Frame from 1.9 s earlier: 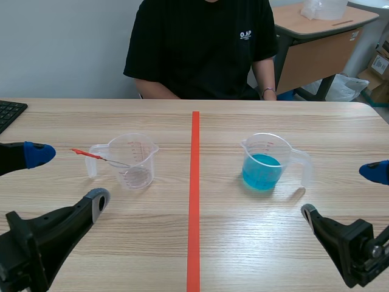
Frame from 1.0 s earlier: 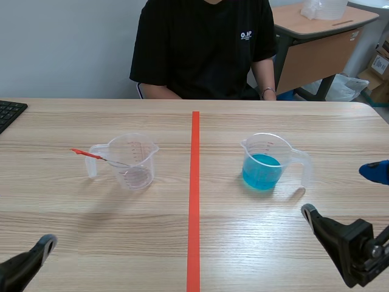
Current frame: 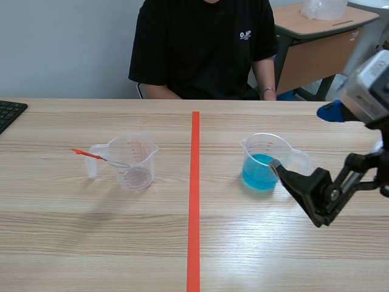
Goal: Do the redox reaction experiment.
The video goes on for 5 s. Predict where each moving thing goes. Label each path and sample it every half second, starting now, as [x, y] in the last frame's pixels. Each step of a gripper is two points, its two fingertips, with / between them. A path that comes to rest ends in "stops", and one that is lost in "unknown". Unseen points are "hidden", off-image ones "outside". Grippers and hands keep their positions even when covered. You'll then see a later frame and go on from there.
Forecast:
metal plate with red clip: [113, 161] [113, 161] hidden hidden [113, 161] [113, 161] hidden [122, 142] [135, 115] [176, 83] [260, 68]
robot's right gripper: [276, 166]/[321, 119] [196, 168]/[229, 116] [117, 185]/[148, 127] [83, 190]/[108, 132] [67, 180]/[94, 121] [78, 150]/[91, 125] [85, 138]/[85, 137] [90, 129]/[91, 128] [98, 76]/[99, 75] [151, 16]/[152, 15] outside

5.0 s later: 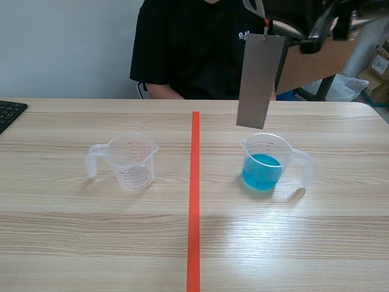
metal plate with red clip: [260, 68] [301, 62] [294, 69] [287, 72] stops
robot's left gripper: outside outside outside outside outside [69, 171]/[69, 171] [165, 136]/[165, 136] [209, 142]/[209, 142] [239, 128]/[239, 128] [249, 129]/[249, 129] [250, 123]/[250, 123]
robot's right gripper: outside outside [293, 9]/[293, 9] [285, 12]/[286, 11] stops

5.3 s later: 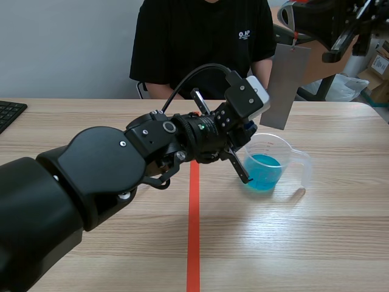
metal plate with red clip: [287, 73] [287, 73] [287, 73] [287, 73] [287, 73] [287, 73] [283, 89] [277, 108] [273, 125] [272, 136] [272, 136]
robot's left gripper: [250, 123]/[250, 123] [251, 123]/[251, 123] [246, 123]/[246, 123] [165, 129]/[165, 129] [41, 177]/[41, 177] outside outside stops
robot's right gripper: [284, 14]/[285, 13] [284, 14]/[285, 13] [284, 14]/[285, 13] [284, 14]/[285, 13] [284, 14]/[285, 13] [284, 14]/[285, 14] [287, 32]/[287, 32] [274, 52]/[274, 51] [269, 88]/[269, 87] [266, 99]/[266, 99] [266, 99]/[266, 99]

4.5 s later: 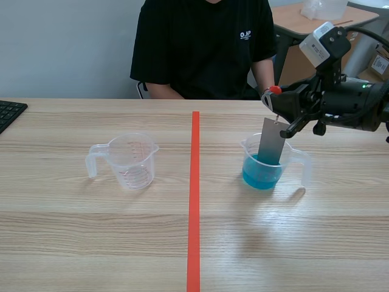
metal plate with red clip: [272, 136] [272, 136] [272, 136] [272, 136] [275, 118] [280, 102] [286, 90] [292, 79] [295, 73] stops
robot's left gripper: outside outside outside outside outside outside outside outside outside [79, 190]/[79, 190] [166, 132]/[166, 132]
robot's right gripper: [266, 99]/[266, 99] [266, 99]/[266, 99] [266, 99]/[266, 99] [266, 99]/[266, 99] [267, 89]/[268, 88] [276, 50]/[277, 49] [289, 18]/[289, 17] [296, 5]/[297, 5] stops

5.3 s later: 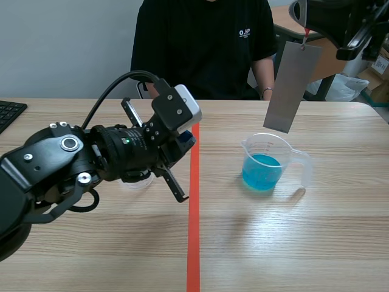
robot's left gripper: [191, 137]/[191, 137] [219, 133]/[219, 133] [237, 127]/[237, 127] [257, 119]/[257, 119] [256, 118]/[256, 118] [255, 119]/[255, 119] [250, 123]/[250, 123] [238, 122]/[238, 122] [147, 129]/[147, 129] [8, 226]/[8, 226] outside
robot's right gripper: [296, 8]/[297, 8] [296, 8]/[297, 8] [296, 8]/[297, 8] [296, 10]/[297, 9] [296, 10]/[297, 9] [296, 10]/[297, 9] [296, 10]/[297, 9] [296, 10]/[297, 9] [296, 10]/[297, 10] [296, 11]/[297, 10] [296, 20]/[297, 19]

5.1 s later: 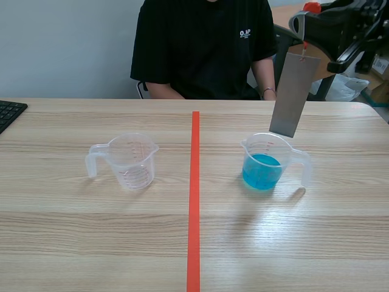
metal plate with red clip: [297, 83] [281, 101] [275, 122] [271, 129] [268, 136] [266, 140] [266, 140] [266, 132] [265, 124] [277, 104] [280, 88]
robot's right gripper: [296, 23]/[296, 22] [281, 48]/[282, 47] [273, 79]/[274, 79] [257, 107]/[258, 106] [257, 106]/[258, 106] [257, 106]/[258, 106] [257, 106]/[258, 106] [257, 106]/[258, 106] [257, 90]/[257, 90] [269, 53]/[269, 53] [279, 18]/[279, 18]

